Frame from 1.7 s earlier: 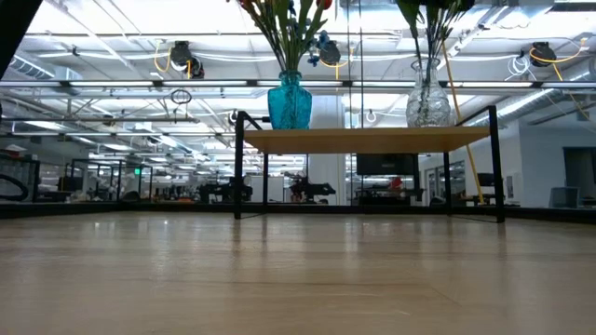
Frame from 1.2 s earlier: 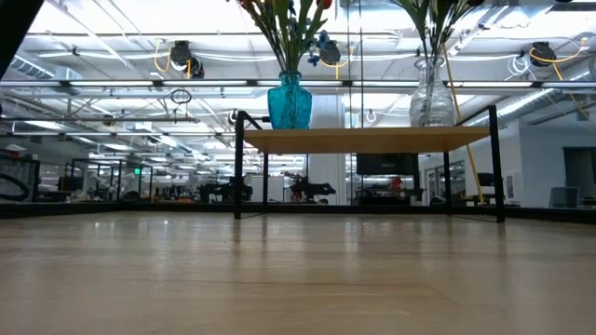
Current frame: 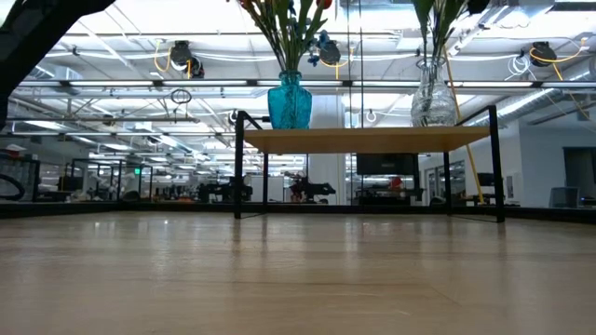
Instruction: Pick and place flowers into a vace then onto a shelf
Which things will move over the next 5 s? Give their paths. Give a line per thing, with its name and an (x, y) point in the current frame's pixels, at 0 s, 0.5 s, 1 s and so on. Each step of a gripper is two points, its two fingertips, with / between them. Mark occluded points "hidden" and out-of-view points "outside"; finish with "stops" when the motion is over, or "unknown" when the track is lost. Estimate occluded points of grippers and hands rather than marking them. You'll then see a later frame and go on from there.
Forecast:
dark-stemmed flower with broad leaves: (425, 35) (426, 35) (427, 32) (429, 28) (432, 23) (436, 17) (440, 13) (441, 11) (441, 9) stops

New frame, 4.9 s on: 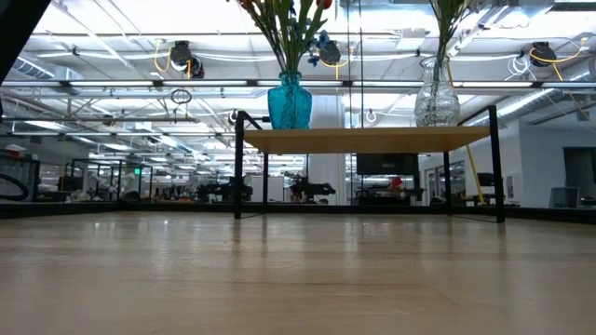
dark-stemmed flower with broad leaves: (441, 6) (441, 5) (440, 4) (439, 3) (434, 3) (430, 3) hidden hidden hidden (435, 2) (426, 6)

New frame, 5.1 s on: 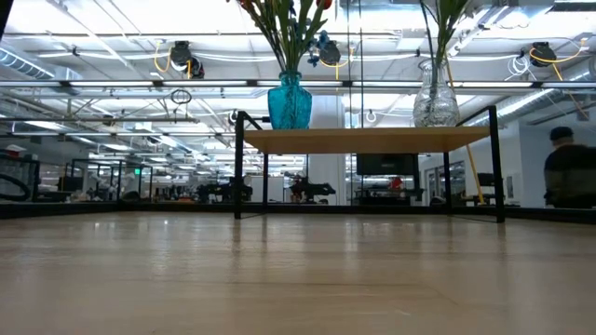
dark-stemmed flower with broad leaves: (424, 7) (432, 13) (432, 18) (435, 20) (435, 20) (435, 20) (435, 20) (435, 22) (432, 31) (430, 35) (430, 35)

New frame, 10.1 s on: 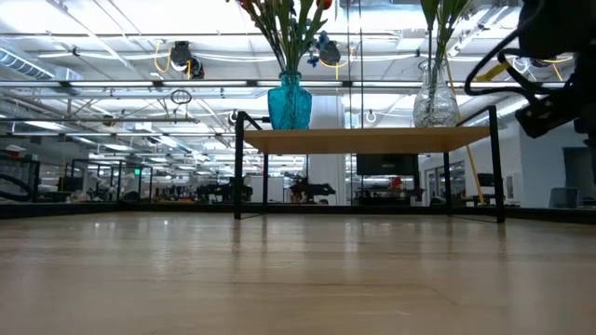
pale tulip with green stem: hidden hidden hidden (545, 115) (444, 44) (352, 2) (274, 6) hidden hidden hidden hidden
right gripper: outside outside outside (512, 97)/(527, 97) outside outside outside outside outside outside (556, 48)/(568, 0)

